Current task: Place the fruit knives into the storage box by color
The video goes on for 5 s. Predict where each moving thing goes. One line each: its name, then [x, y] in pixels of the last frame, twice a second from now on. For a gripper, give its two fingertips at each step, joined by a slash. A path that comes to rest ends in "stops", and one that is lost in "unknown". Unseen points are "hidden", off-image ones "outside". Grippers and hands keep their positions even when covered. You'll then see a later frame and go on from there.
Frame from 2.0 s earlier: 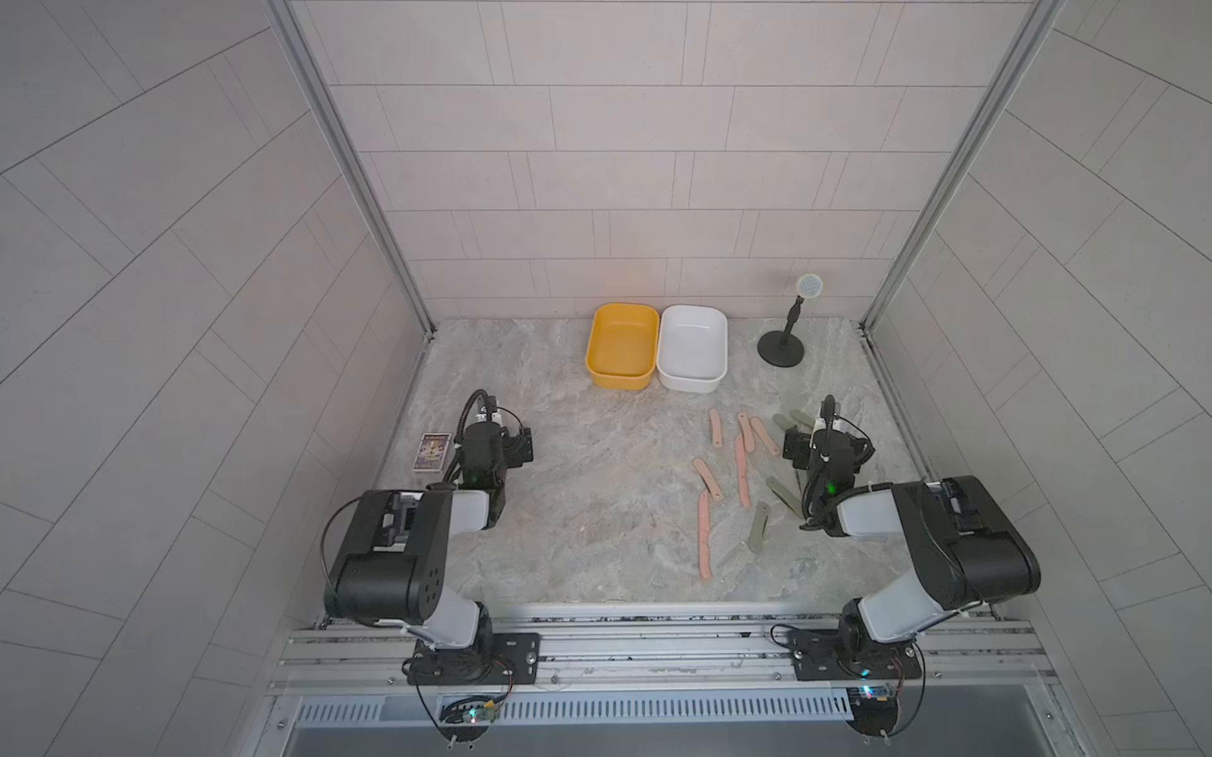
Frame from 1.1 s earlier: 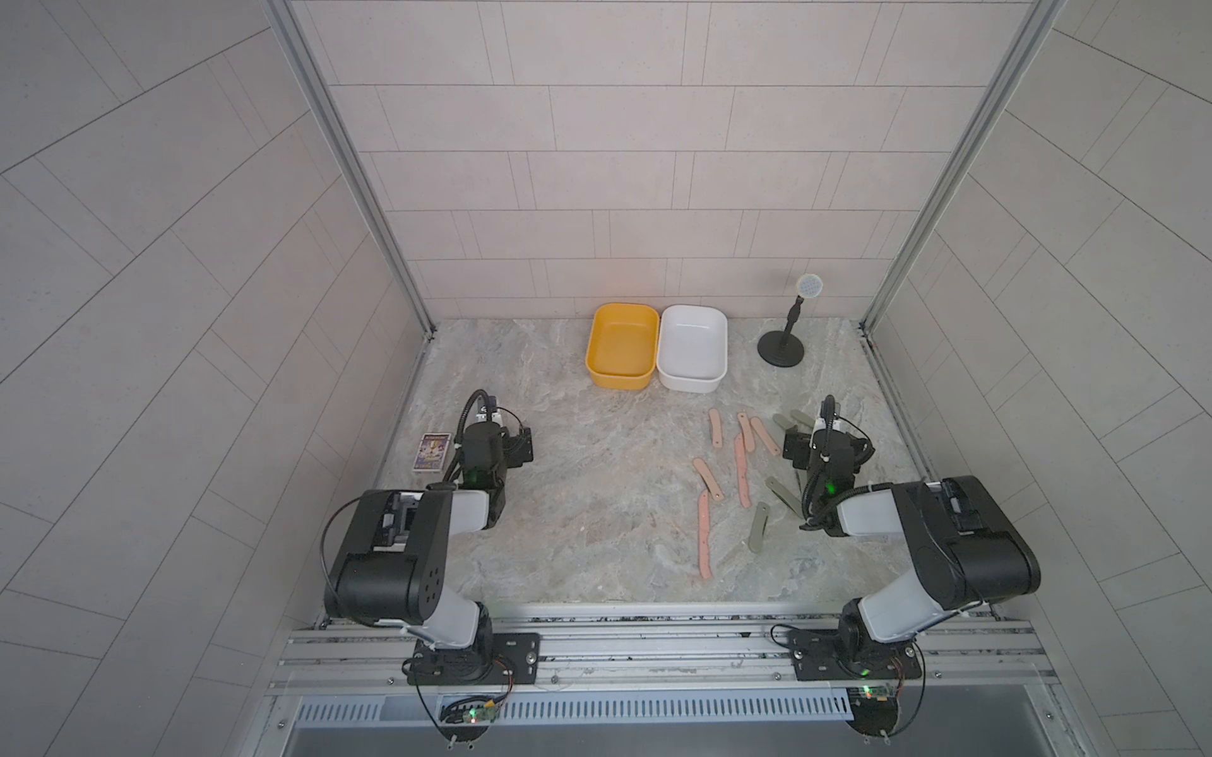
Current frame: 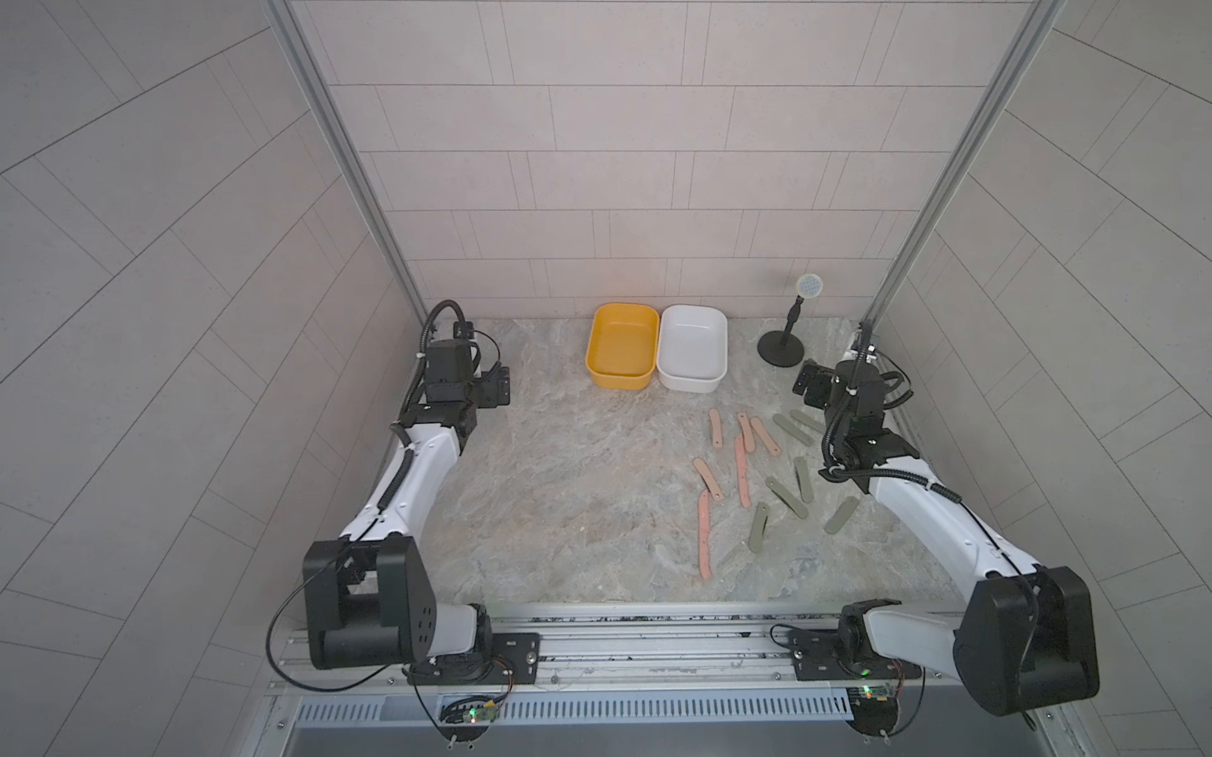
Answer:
yellow storage box: [623, 346] [623, 346] [623, 346] [623, 346] [623, 346] [623, 347] [621, 350] [616, 360] [601, 381] [592, 416] [590, 448]
left gripper: [508, 399]/[509, 378] [517, 371]/[519, 350] [543, 352]/[545, 335] [562, 356]/[561, 342] [581, 360]/[576, 350] [596, 363]/[589, 357] [592, 364]/[588, 360] [584, 369]/[580, 365] [566, 388]/[563, 384] [553, 422]/[551, 418] [551, 459]/[548, 453]
right gripper: [795, 394]/[801, 375] [769, 390]/[775, 369] [759, 397]/[763, 377] [756, 403]/[759, 382] [753, 408]/[755, 387] [750, 414]/[752, 393] [750, 418]/[751, 397] [748, 420]/[748, 399] [736, 427]/[736, 405] [714, 436]/[714, 413] [687, 447]/[684, 425]

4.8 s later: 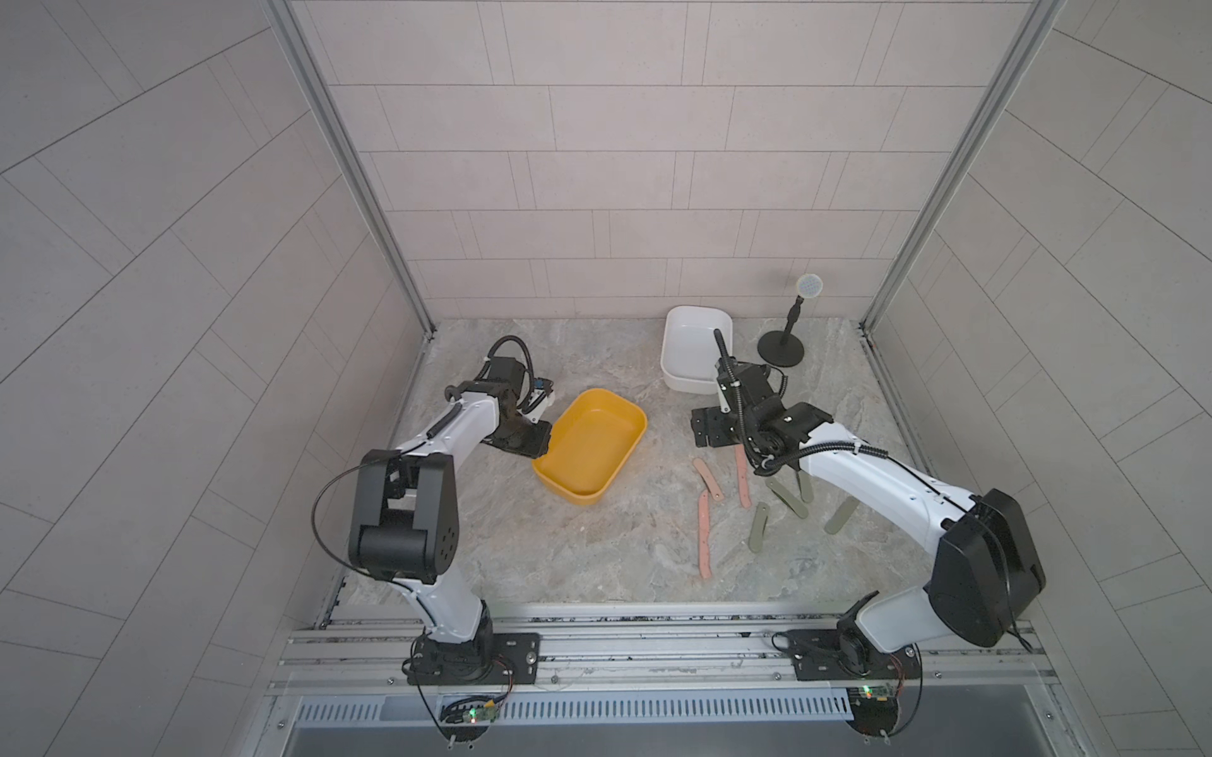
yellow storage box: [589, 445] [591, 452] [591, 452] [595, 456] [609, 457] [624, 457] stops
left gripper: [547, 450]/[545, 447] [557, 473]/[553, 462] [564, 462]/[562, 452] [568, 471]/[568, 464] [581, 481]/[581, 473] [597, 489]/[598, 481] [593, 481]/[595, 474] [571, 444]/[573, 436] [571, 446]/[573, 440] [567, 427]/[569, 422] [569, 425]/[571, 419]
right gripper: [695, 443]/[693, 420] [674, 454]/[670, 431] [648, 460]/[644, 439] [642, 462]/[638, 445] [649, 456]/[645, 441] [662, 449]/[658, 435] [676, 451]/[672, 436] [696, 472]/[692, 449] [699, 513]/[694, 489] [705, 503]/[702, 481] [697, 486]/[711, 472]

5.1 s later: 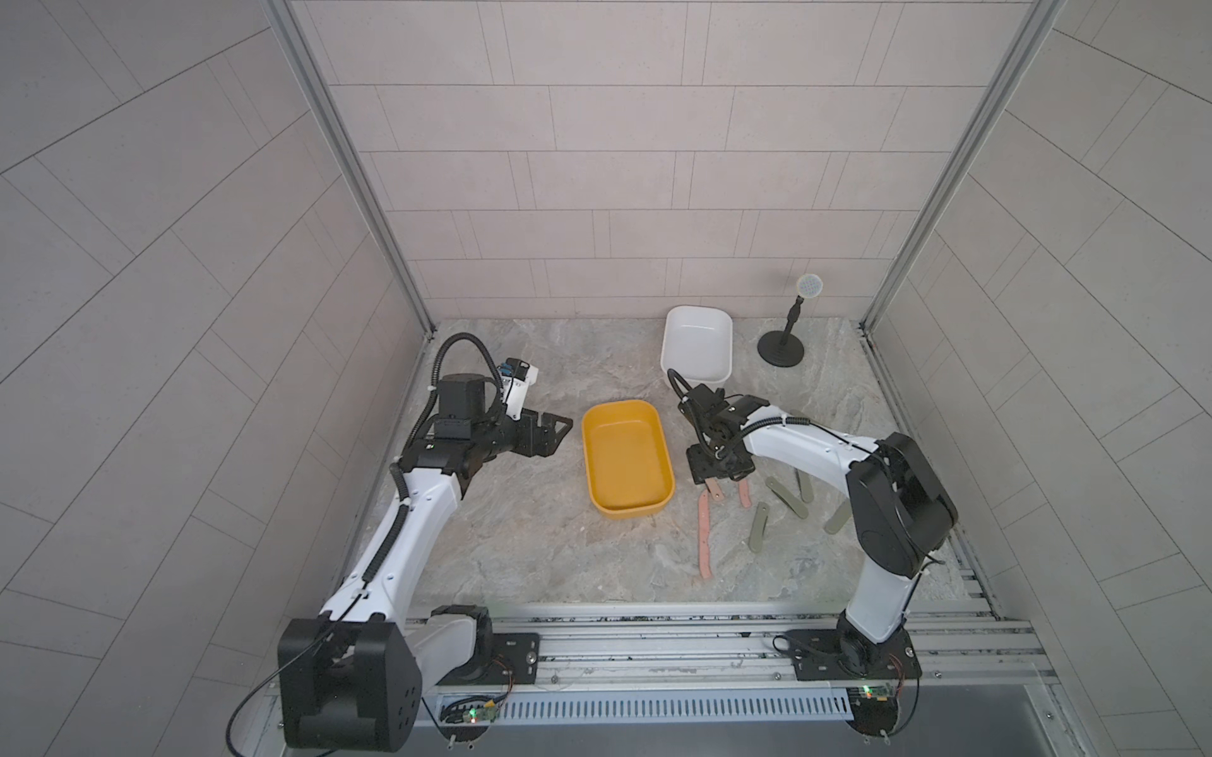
short pink fruit knife: [708, 479] [708, 479] [708, 479] [708, 479] [708, 479] [712, 479] [712, 479] [714, 479] [718, 479] [699, 457] [666, 445]
left gripper: [570, 426]/[572, 420] [578, 435]/[579, 430] [578, 451]/[579, 446] stops
right gripper: [695, 483]/[712, 471] [689, 479]/[718, 469] [691, 476]/[718, 468] [693, 473]/[716, 467] [697, 469]/[716, 466] [703, 466]/[718, 464] [705, 467]/[718, 466] [706, 467]/[720, 466] [710, 466]/[722, 464] [692, 446]/[702, 443] [659, 435]/[668, 431]

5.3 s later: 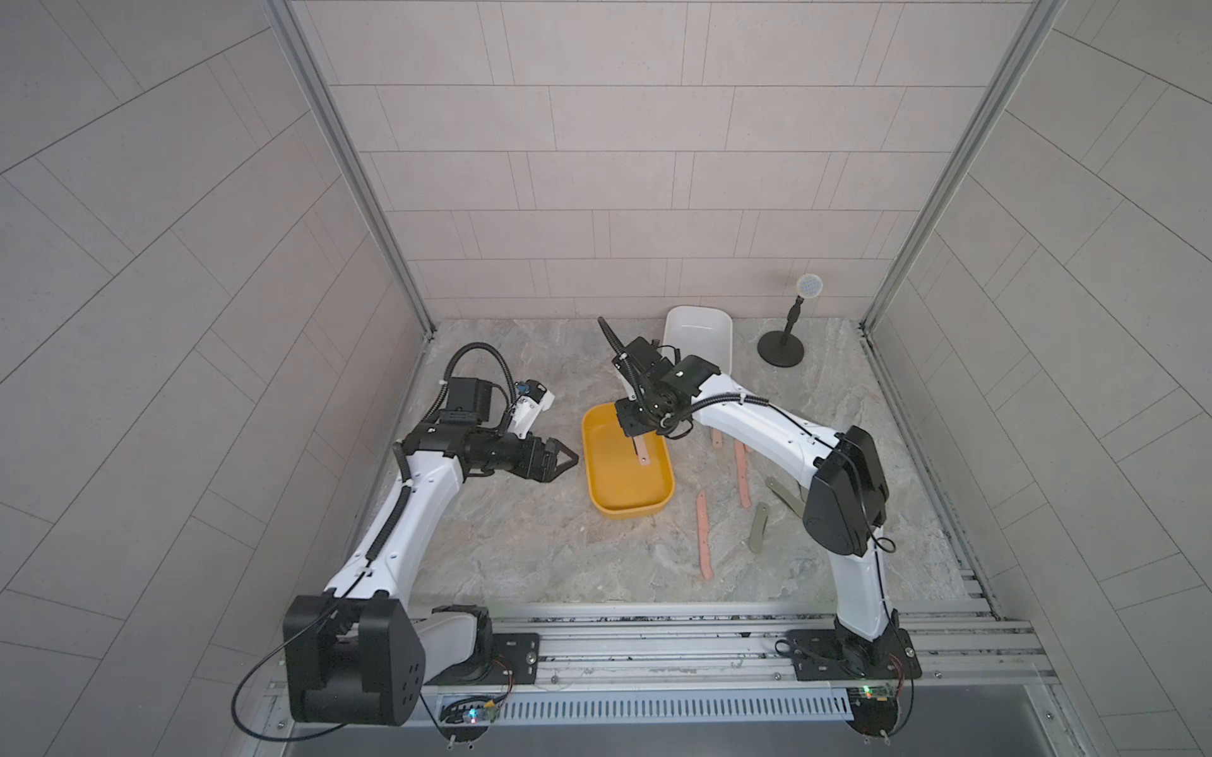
short pink fruit knife: [640, 445] [627, 459] [614, 472] stops
left gripper: [576, 460]/[578, 454] [576, 460]/[578, 454] [576, 460]/[578, 454] [576, 459]/[578, 454] [576, 458]/[578, 454] [585, 464]/[587, 458] [587, 477]/[589, 471] stops
right gripper: [633, 435]/[642, 431] [620, 447]/[630, 444] [609, 457]/[620, 455] [613, 449]/[631, 445] [625, 437]/[644, 431] [687, 486]/[706, 481] [697, 551]/[716, 543] [691, 552]/[713, 546] [692, 555]/[712, 550] [698, 551]/[710, 549] [706, 524]/[718, 522]

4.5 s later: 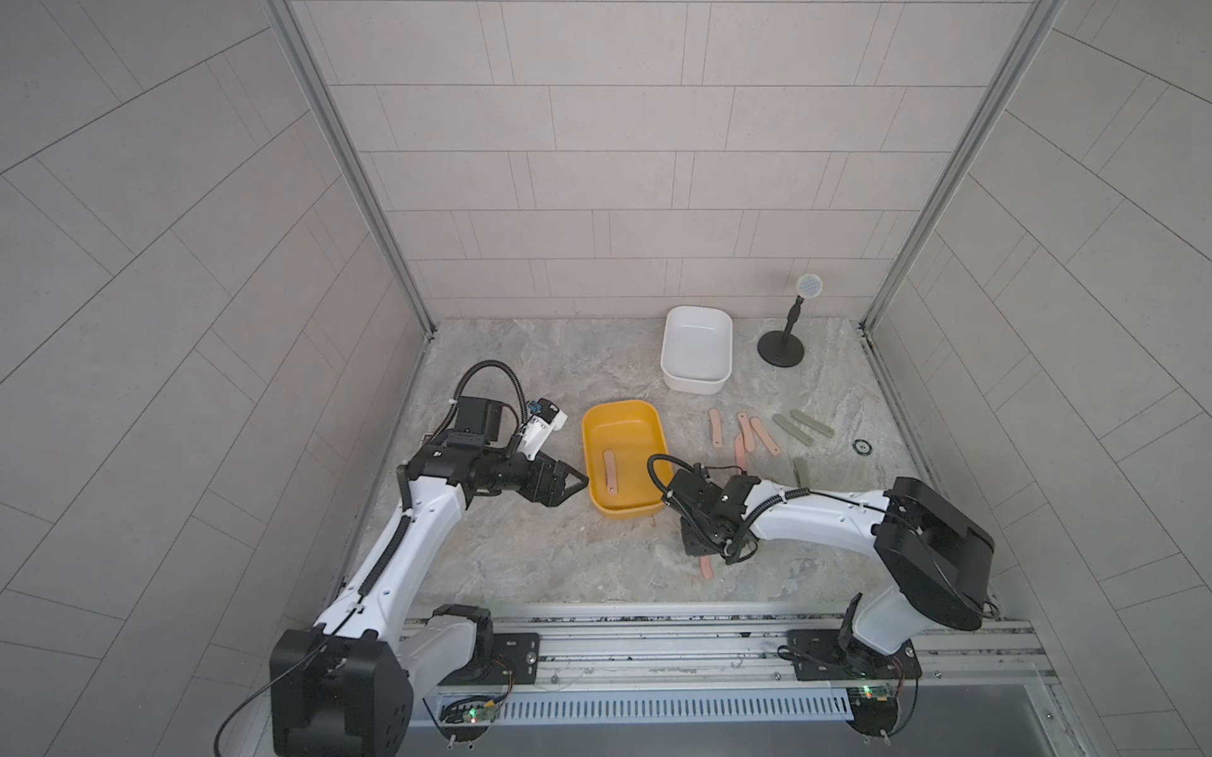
long pink fruit knife: [705, 537] [713, 512] [710, 487] [705, 473] [705, 473] [705, 473] [705, 473] [705, 473] [706, 472] [705, 459] [670, 437]
right gripper: [699, 551]/[710, 549] [707, 522]/[718, 520] [704, 496]/[718, 493] [698, 482]/[716, 478] [697, 487]/[720, 480] [698, 491]/[720, 484] [701, 492]/[719, 486] [704, 491]/[717, 486] [706, 490]/[717, 486] [705, 478]/[716, 474] [672, 458]/[683, 454]

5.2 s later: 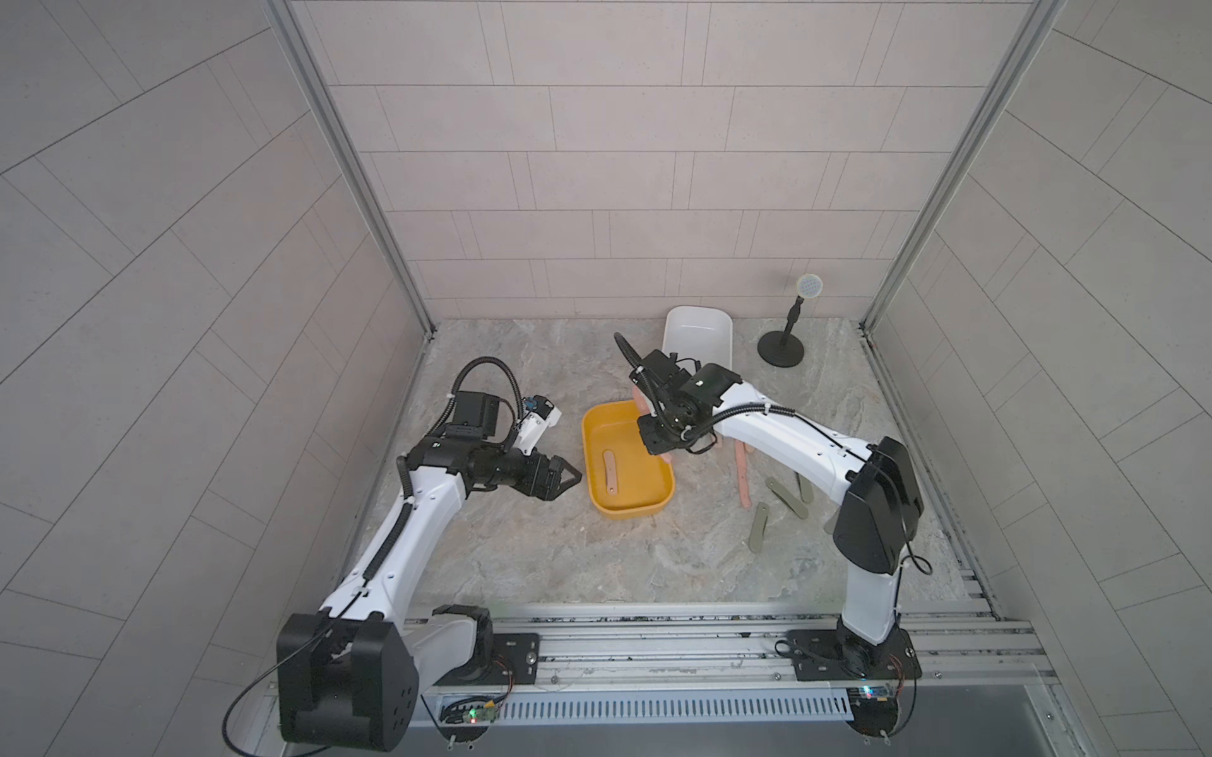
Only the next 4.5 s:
long pink fruit knife: [653, 428] [633, 440] [626, 449] [626, 461] stops
left gripper: [579, 479]/[581, 473] [579, 479]/[581, 473] [579, 479]/[581, 473] [578, 476]/[580, 470] [582, 443]/[584, 438] [594, 431]/[596, 425] stops
right gripper: [657, 450]/[669, 447] [637, 460]/[648, 456] [628, 466]/[639, 463] [621, 469]/[640, 462] [639, 453]/[660, 445] [674, 443]/[696, 437] [701, 435]/[723, 431] stops

